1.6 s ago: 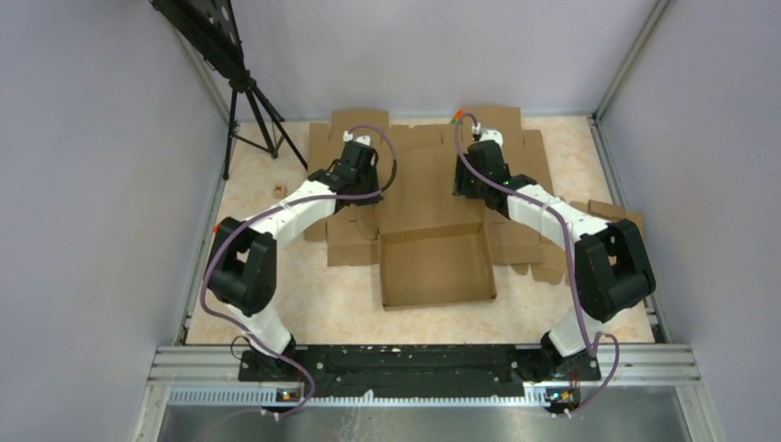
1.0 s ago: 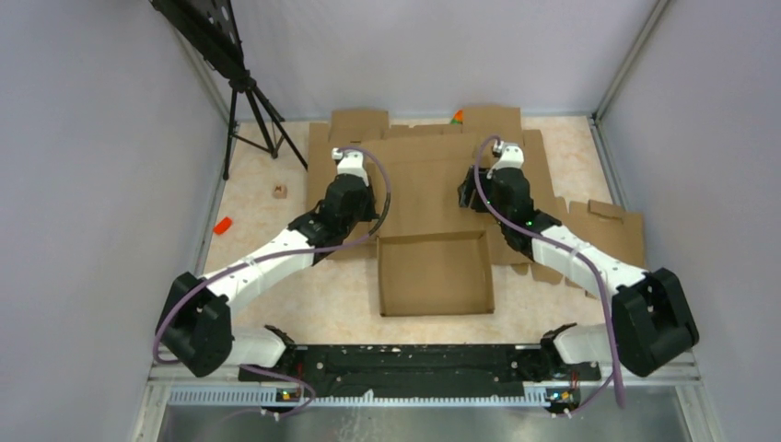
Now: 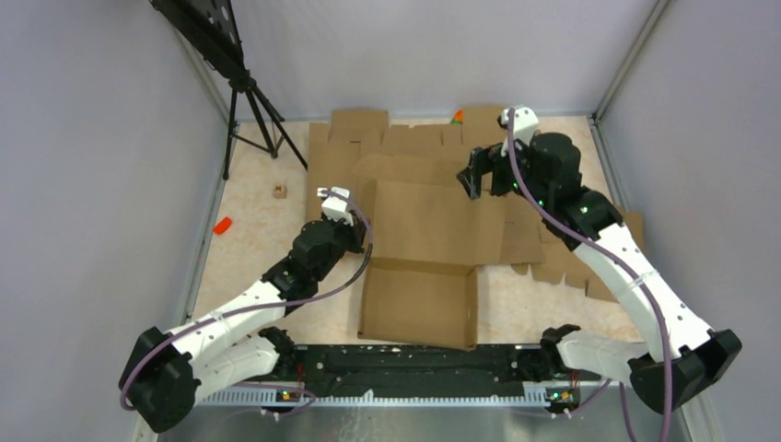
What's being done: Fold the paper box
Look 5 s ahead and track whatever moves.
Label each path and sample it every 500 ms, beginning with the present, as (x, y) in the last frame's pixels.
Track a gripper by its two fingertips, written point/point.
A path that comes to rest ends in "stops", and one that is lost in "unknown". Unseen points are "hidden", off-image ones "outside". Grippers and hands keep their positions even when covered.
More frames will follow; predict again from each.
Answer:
brown cardboard box with lid: (423, 244) (425, 253) (427, 260) (427, 264) (432, 248) (439, 243) (454, 227) (461, 224) (459, 236) (460, 244) (459, 246)
robot's left gripper: (368, 220)/(368, 220) (371, 224)/(371, 224) (374, 227)/(374, 227) (372, 230)/(372, 230) (366, 228)/(379, 234) (350, 238)/(372, 243) (342, 248)/(367, 252) (347, 242)/(374, 247) (369, 247)/(389, 252) (380, 254)/(384, 255) (374, 241)/(389, 244)
robot's right gripper: (459, 174)/(492, 161) (434, 178)/(459, 159) (433, 190)/(451, 173) (442, 185)/(443, 184) (451, 179)/(451, 179) (456, 177)/(456, 177) (476, 170)/(476, 170) (462, 150)/(462, 150) (471, 183)/(471, 183) (466, 205)/(476, 198) (466, 212)/(474, 205)

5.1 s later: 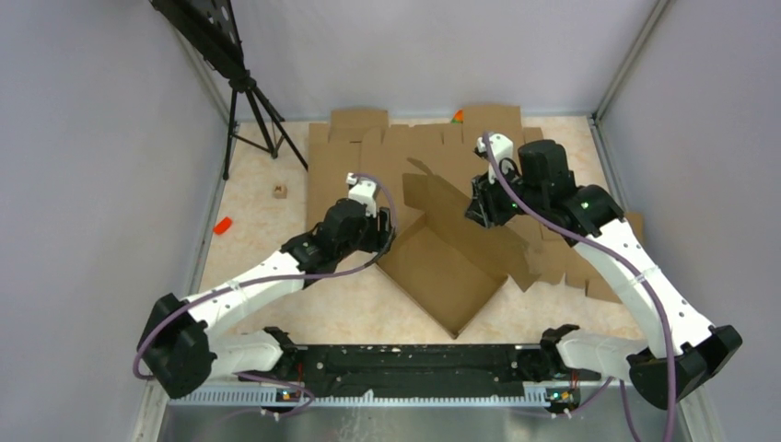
large flat cardboard sheets: (427, 189) (427, 189) (427, 189) (427, 189) (427, 189) (432, 187) (441, 184) stops
robot's left gripper: (373, 229)/(393, 233) (379, 191)/(406, 205) (402, 171)/(423, 187) (414, 185)/(420, 189) (420, 193)/(425, 194) (424, 201)/(428, 201) (417, 220)/(417, 220) (415, 221)/(415, 221) (415, 221)/(415, 221) (417, 212)/(418, 212) (420, 213)/(420, 213)
robot's right gripper: (466, 213)/(475, 206) (463, 218)/(475, 208) (462, 218)/(474, 209) (465, 216)/(472, 212) (464, 216)/(470, 212) (462, 217)/(469, 213) (458, 224)/(482, 209) (501, 222)/(539, 209) (558, 239)/(564, 241) (543, 252)/(557, 260) (536, 239)/(544, 246)

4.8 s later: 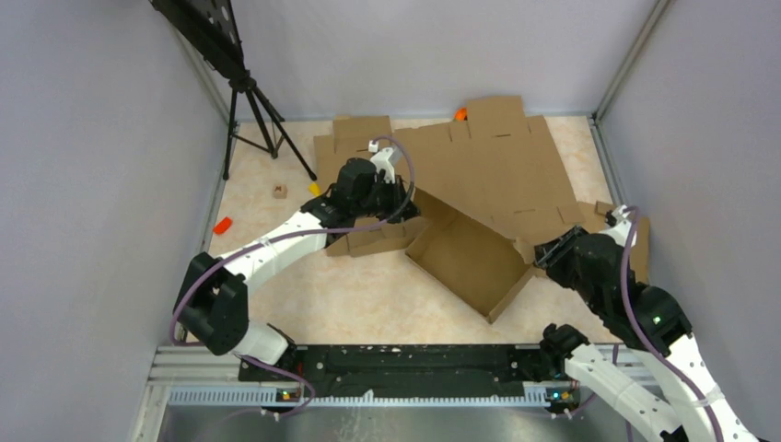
brown cardboard box with lid: (467, 250) (465, 250) (463, 250) (465, 233) (469, 209) (470, 210) (469, 208) (467, 204) (461, 196) stops
robot's left gripper: (419, 212)/(419, 212) (415, 208)/(416, 208) (391, 203)/(391, 203) (393, 206)/(393, 206) (393, 206)/(393, 206) (392, 208)/(392, 208) (393, 207)/(393, 207) (392, 202)/(392, 202) (393, 195)/(393, 195) stops
robot's right gripper: (536, 246)/(545, 254) (529, 223)/(535, 230) (524, 212)/(534, 220) (565, 235)/(584, 248) (536, 221)/(563, 223) (525, 180)/(562, 181) (503, 179)/(537, 171) (517, 161)/(548, 155) (525, 149)/(549, 146) (517, 138)/(533, 135) (497, 142)/(506, 135)

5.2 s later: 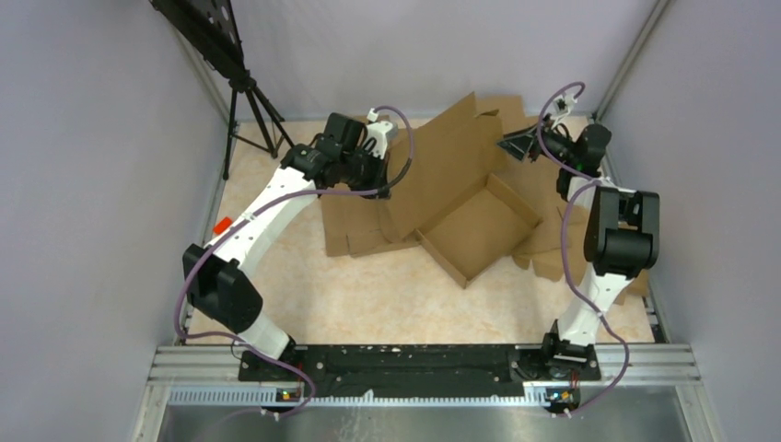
brown cardboard box with lid: (460, 190) (462, 189) (465, 187) (472, 179) (445, 179) (436, 181) (416, 186) (392, 201) (391, 213) (391, 225) (393, 227)
large flat cardboard sheets: (444, 183) (444, 183) (444, 183) (443, 184) (436, 187) (432, 194) (432, 194) (432, 194) (432, 198) stops
robot's left gripper: (389, 195)/(389, 195) (393, 192)/(393, 192) (397, 188)/(397, 188) (403, 188)/(403, 188) (381, 170)/(381, 170) (375, 172)/(375, 172) (356, 130)/(356, 130) (345, 157)/(345, 157) (347, 178)/(347, 178) (344, 188)/(344, 188) (339, 216)/(339, 216)
robot's right gripper: (495, 142)/(500, 137) (497, 139)/(505, 133) (495, 135)/(498, 134) (513, 126)/(513, 126) (499, 148)/(500, 148) (497, 148)/(497, 148) (471, 138)/(471, 138) (445, 178)/(445, 178) (443, 190)/(443, 190) (440, 200)/(440, 200) (444, 221)/(444, 221)

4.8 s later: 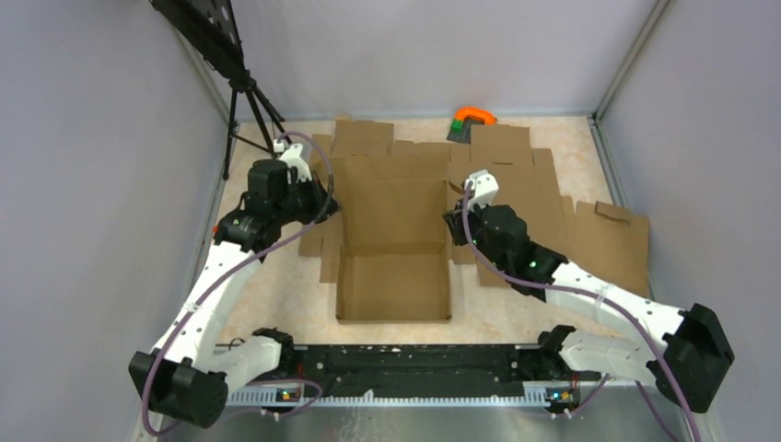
brown cardboard box with lid: (392, 233) (394, 213) (397, 193) (400, 176) (401, 181) (398, 201) (392, 215) (391, 227) (392, 232) stops
robot's left gripper: (340, 206)/(340, 206) (337, 221)/(337, 221) (340, 176)/(340, 176) (346, 145)/(346, 145) (348, 162)/(348, 162) (346, 181)/(346, 181) (342, 204)/(342, 204) (337, 213)/(337, 213) (335, 219)/(335, 219) (336, 224)/(336, 224) (335, 227)/(335, 227)
robot's right gripper: (444, 213)/(445, 213) (449, 224)/(449, 224) (455, 177)/(455, 177) (454, 151)/(454, 151) (452, 160)/(452, 160) (456, 182)/(456, 182) (449, 197)/(449, 197) (446, 214)/(447, 214) (447, 231)/(461, 224) (439, 202)/(470, 184) (393, 203)/(408, 172)

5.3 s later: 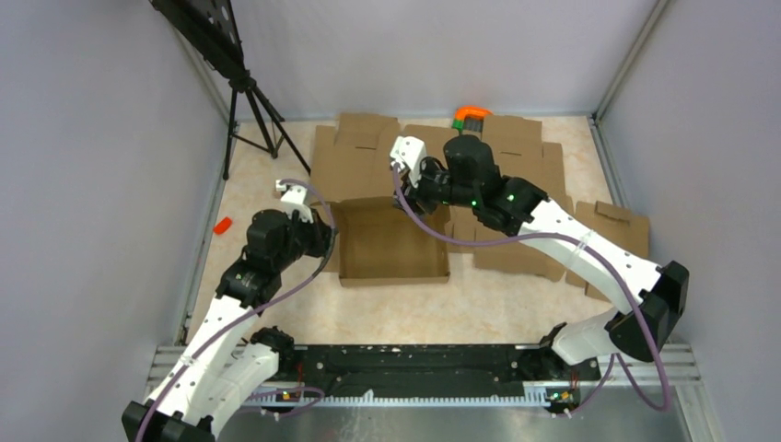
brown cardboard box with lid: (392, 241) (393, 243) (393, 246) (392, 247) (392, 251) (392, 258) (392, 256) stops
robot's left gripper: (335, 230)/(336, 230) (326, 239)/(340, 241) (328, 248)/(340, 250) (342, 253)/(349, 252) (353, 266)/(359, 265) (360, 283)/(361, 282) (362, 289)/(363, 288) (356, 251)/(359, 250) (355, 257)/(358, 257) (327, 263)/(347, 258) (347, 275)/(359, 270)
robot's right gripper: (392, 202)/(400, 181) (395, 210)/(398, 199) (396, 234)/(402, 217) (399, 268)/(406, 245) (399, 286)/(410, 260) (402, 286)/(414, 270) (405, 285)/(418, 271) (419, 257)/(435, 245) (428, 257)/(446, 248) (441, 246)/(468, 239) (436, 264)/(452, 260)

